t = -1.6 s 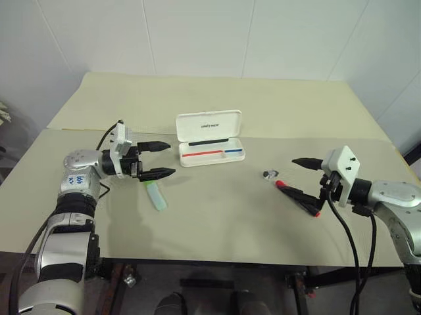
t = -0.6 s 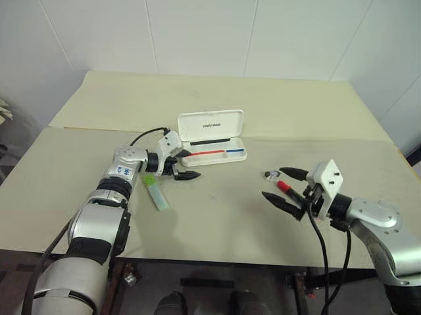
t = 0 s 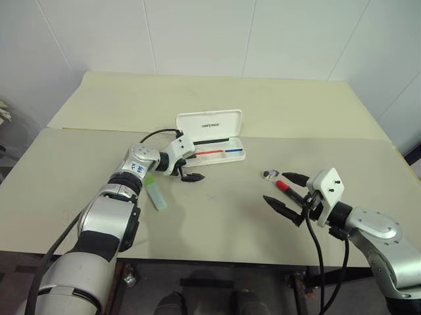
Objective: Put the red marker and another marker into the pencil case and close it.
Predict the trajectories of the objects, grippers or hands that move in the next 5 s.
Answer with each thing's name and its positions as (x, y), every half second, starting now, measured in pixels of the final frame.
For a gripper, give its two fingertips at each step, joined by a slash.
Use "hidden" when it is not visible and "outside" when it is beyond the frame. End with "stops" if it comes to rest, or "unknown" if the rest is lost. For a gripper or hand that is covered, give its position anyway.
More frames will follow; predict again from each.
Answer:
white pencil case: (210, 138) (209, 138) (207, 138) (208, 138) (222, 146) (231, 174) (230, 180) stops
red-capped black marker: (297, 198) (297, 198) (297, 198) (297, 198) (297, 198) (297, 198) (297, 198) (297, 198) (296, 198) (294, 195) (296, 189)
left gripper: (197, 157)/(205, 177) (197, 158)/(203, 173) (197, 160)/(201, 169) (198, 162)/(201, 167) (204, 172)/(205, 178) (211, 199)/(211, 205) (216, 200)/(214, 213) (208, 189)/(206, 210) (199, 179)/(199, 207) (188, 174)/(187, 206) (181, 170)/(178, 203)
right gripper: (282, 174)/(263, 196) (282, 172)/(264, 194) (282, 170)/(265, 193) (285, 170)/(270, 196) (292, 178)/(285, 211) (291, 176)/(287, 210) (292, 175)/(285, 208) (294, 179)/(283, 205) (295, 183)/(280, 202) (294, 183)/(280, 197) (293, 182)/(285, 189)

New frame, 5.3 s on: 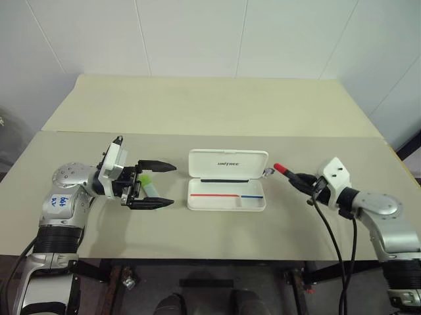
red-capped black marker: (297, 179) (261, 157) (227, 181) (221, 184) (223, 184) (223, 184) (223, 184) (226, 184) stops
green highlighter: (151, 192) (151, 192) (151, 192) (150, 193) (148, 193) (150, 193) (151, 193) (153, 192) (152, 192) (150, 191) (162, 162)
left gripper: (177, 169)/(174, 201) (178, 165)/(175, 199) (167, 171)/(166, 205) (160, 172)/(159, 206) (159, 171)/(159, 206) (165, 169)/(173, 200) (155, 167)/(176, 182) (141, 178)/(168, 182) (139, 183)/(161, 186) (143, 185)/(155, 186) (159, 156)/(170, 161)
right gripper: (293, 174)/(288, 180) (256, 151)/(253, 160) (224, 175)/(222, 183) (216, 175)/(215, 190) (214, 166)/(215, 194) (233, 164)/(233, 199) (250, 161)/(249, 196) (253, 158)/(251, 191) (254, 155)/(251, 188) (254, 154)/(251, 187) (268, 164)/(265, 194)

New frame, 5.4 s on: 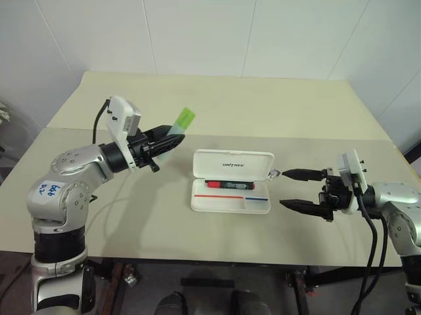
green highlighter: (174, 135) (204, 177) (213, 196) (216, 197) (219, 199) (221, 198) (220, 201) (218, 200) (217, 200) (213, 200) (211, 199)
small clear correction tape: (272, 173) (272, 173) (272, 173) (272, 173) (272, 173) (272, 173) (272, 173) (272, 173) (270, 172) (266, 171) (262, 170)
left gripper: (174, 127)/(185, 135) (205, 170)/(211, 184) (216, 189)/(218, 204) (218, 190)/(220, 204) (220, 192)/(221, 205) (222, 187)/(223, 204) (223, 184)/(224, 208) (224, 177)/(223, 206) (210, 173)/(205, 207) (199, 173)/(196, 208) (199, 171)/(197, 206)
right gripper: (282, 173)/(279, 201) (284, 190)/(280, 218) (285, 193)/(277, 220) (287, 194)/(278, 220) (290, 195)/(280, 220) (291, 195)/(280, 220) (292, 193)/(280, 218) (298, 179)/(283, 200) (290, 164)/(273, 180) (273, 159)/(260, 177) (268, 161)/(256, 177)

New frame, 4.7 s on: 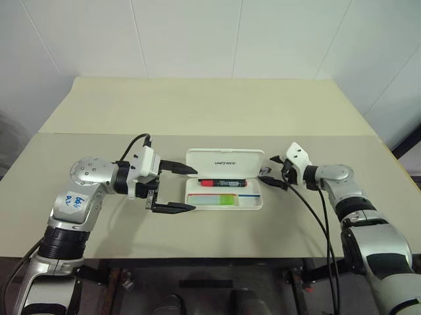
small clear correction tape: (264, 171) (261, 170) (262, 170) (265, 168) (275, 158) (278, 142) (263, 170) (252, 197) (253, 200) (254, 202) (255, 203)
left gripper: (198, 173)/(196, 207) (199, 170)/(198, 205) (200, 169)/(200, 204) (203, 168)/(202, 204) (207, 169)/(205, 205) (209, 171)/(207, 207) (208, 174)/(205, 211) (205, 177)/(202, 213) (194, 177)/(192, 213) (183, 178)/(182, 213) (180, 175)/(180, 210)
right gripper: (269, 159)/(257, 177) (267, 162)/(255, 177) (263, 165)/(256, 173) (265, 166)/(261, 171) (279, 158)/(276, 163) (283, 143)/(279, 148) (269, 170)/(266, 177) (257, 194)/(254, 202) (258, 195)/(256, 204) (258, 195)/(257, 206) (256, 181)/(253, 209)

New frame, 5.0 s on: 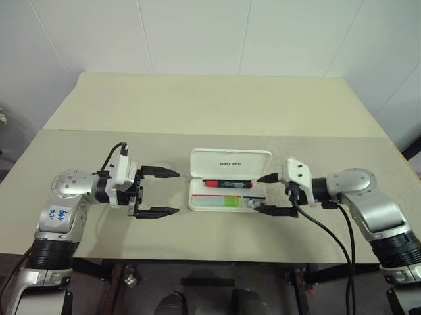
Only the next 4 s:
white pencil case: (230, 180) (230, 180) (230, 180) (233, 184) (236, 188) (235, 193) (233, 193) stops
left gripper: (180, 175)/(180, 210) (173, 150)/(177, 182) (176, 136)/(178, 143) (192, 150)/(194, 154) (205, 162)/(206, 165) (214, 183)/(214, 186) (207, 176)/(207, 182) (200, 169)/(200, 177) (191, 163)/(191, 179)
right gripper: (256, 181)/(253, 209) (275, 161)/(268, 190) (282, 174)/(276, 201) (288, 176)/(281, 203) (295, 176)/(288, 205) (296, 173)/(291, 202) (298, 170)/(294, 199) (300, 167)/(297, 197) (300, 165)/(299, 194)

